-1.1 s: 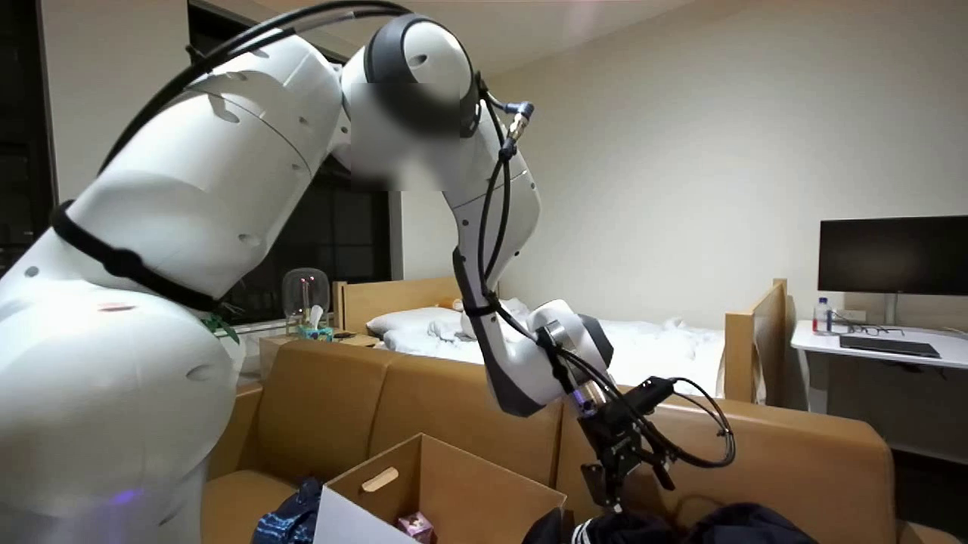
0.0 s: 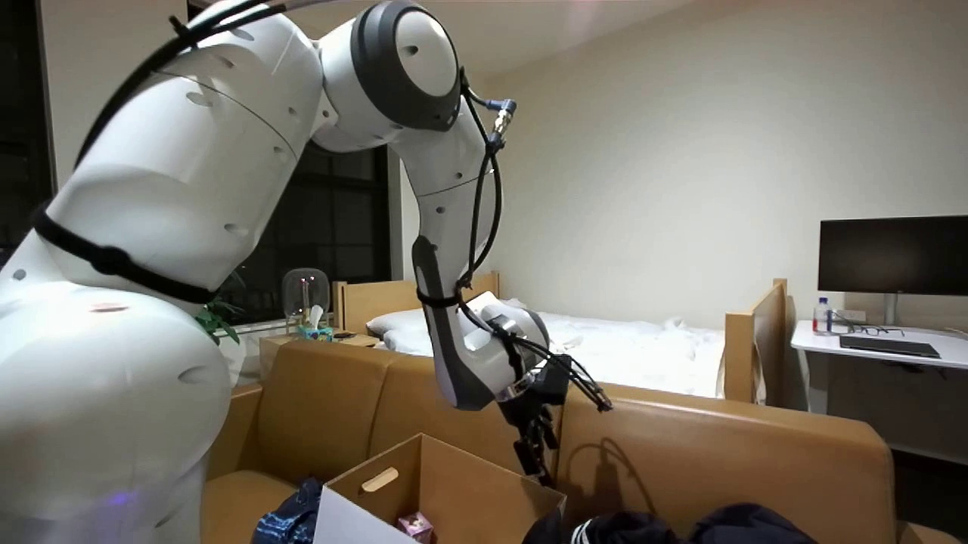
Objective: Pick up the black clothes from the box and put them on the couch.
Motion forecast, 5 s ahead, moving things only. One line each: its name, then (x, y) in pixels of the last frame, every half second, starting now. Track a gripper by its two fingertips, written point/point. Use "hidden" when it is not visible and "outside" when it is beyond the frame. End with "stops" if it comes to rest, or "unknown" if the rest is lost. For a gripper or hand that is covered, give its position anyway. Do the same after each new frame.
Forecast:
black garment with white stripes: (599, 532) (599, 532) (599, 532) (600, 532) (605, 533) (605, 533) (604, 533) (595, 528) (597, 517) (643, 522) (689, 526)
gripper: (555, 449)/(548, 483) (503, 488)/(503, 516) (524, 495)/(520, 519) (531, 532)/outside (548, 542)/outside outside outside (554, 521)/(554, 522) (588, 475)/(587, 477) (690, 440)/(688, 442) (776, 461)/(763, 466)

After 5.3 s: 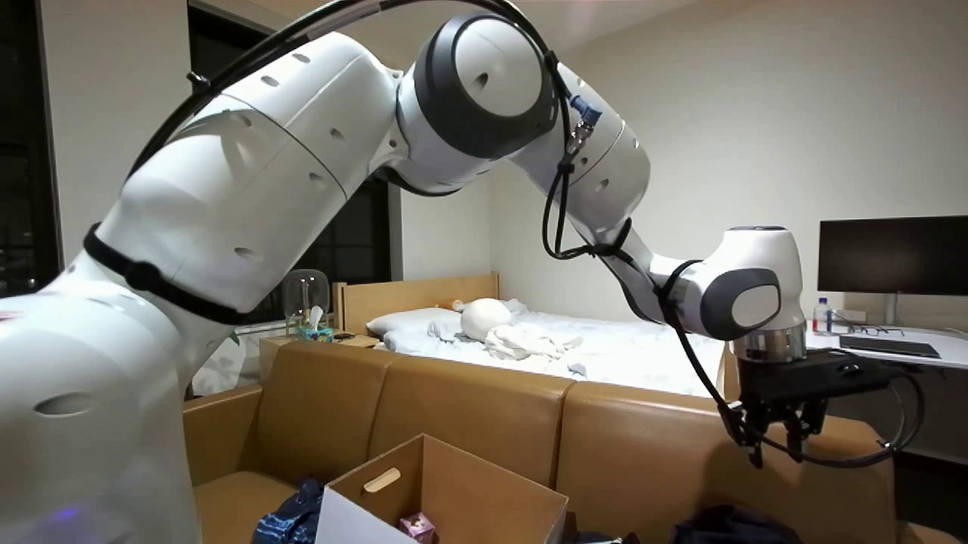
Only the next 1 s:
gripper: (793, 460)/(758, 465) (791, 484)/(720, 470) (755, 493)/(685, 467)

